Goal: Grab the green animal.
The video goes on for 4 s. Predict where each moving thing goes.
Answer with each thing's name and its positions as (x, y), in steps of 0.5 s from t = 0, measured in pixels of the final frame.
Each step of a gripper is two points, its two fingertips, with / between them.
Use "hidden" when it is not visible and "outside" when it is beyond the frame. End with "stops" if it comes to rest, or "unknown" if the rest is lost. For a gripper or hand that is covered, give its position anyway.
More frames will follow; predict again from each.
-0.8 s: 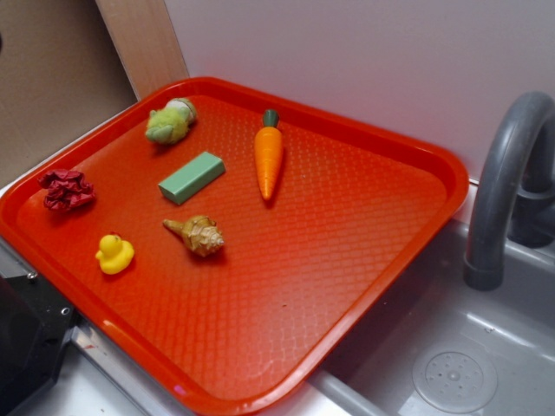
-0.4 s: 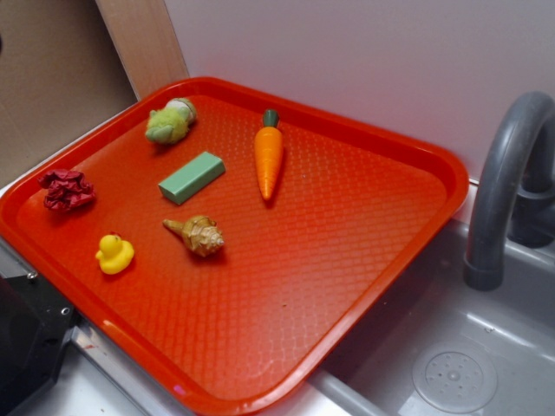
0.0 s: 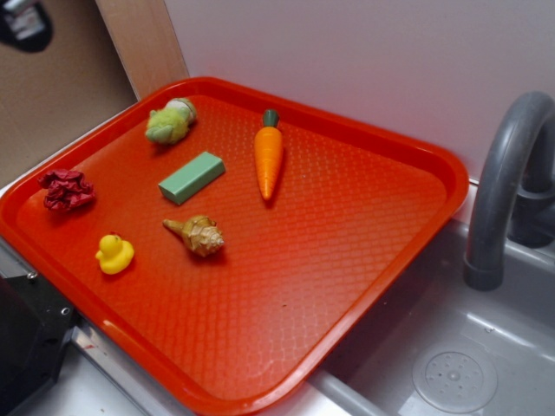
green plush animal: (171, 121) (171, 121) (171, 121) (171, 121) (171, 121) (171, 121) (170, 120) (153, 91) (136, 62)
robot's right gripper: (2, 26)/(41, 37) outside outside outside (127, 70)/(177, 74) (140, 108)/(188, 112) (155, 127)/(195, 130) (148, 92)/(176, 97) (127, 46)/(154, 55)

